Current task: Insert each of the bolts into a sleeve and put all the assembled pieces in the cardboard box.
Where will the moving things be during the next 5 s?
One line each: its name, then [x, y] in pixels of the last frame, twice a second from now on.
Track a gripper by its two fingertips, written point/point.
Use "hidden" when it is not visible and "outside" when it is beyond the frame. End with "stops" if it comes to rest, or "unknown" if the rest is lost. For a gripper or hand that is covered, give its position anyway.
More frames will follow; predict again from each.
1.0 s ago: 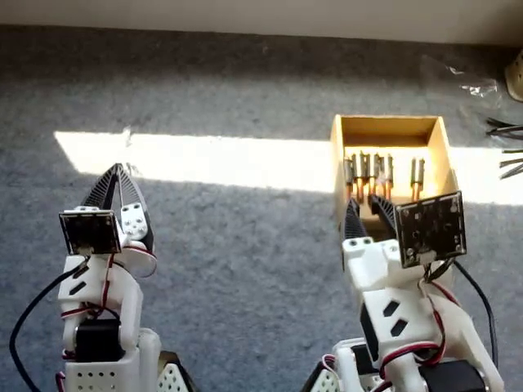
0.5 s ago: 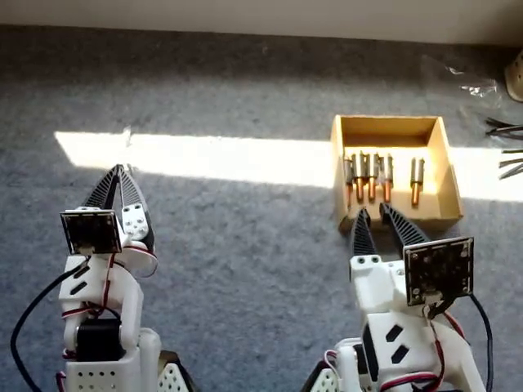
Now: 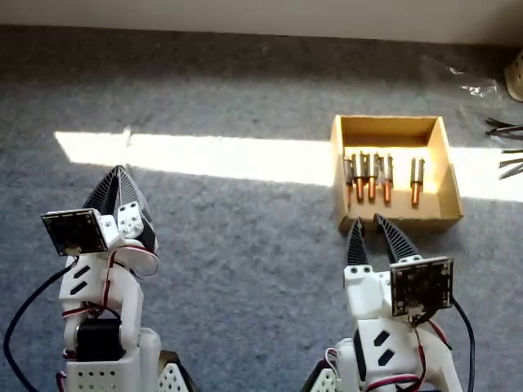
left gripper: [118, 166]/[122, 166] [122, 171]/[126, 171] [129, 182]/[132, 182] [131, 196]/[135, 196] [130, 208]/[134, 208] [132, 228]/[136, 228] [141, 264]/[145, 264] [146, 275]/[150, 275] stops
right gripper: [358, 218]/[377, 215] [345, 230]/[363, 227] [335, 249]/[352, 247] [331, 260]/[347, 259] [331, 263]/[346, 262] [330, 265]/[345, 265] [330, 265]/[345, 265] [329, 272]/[344, 272] stops

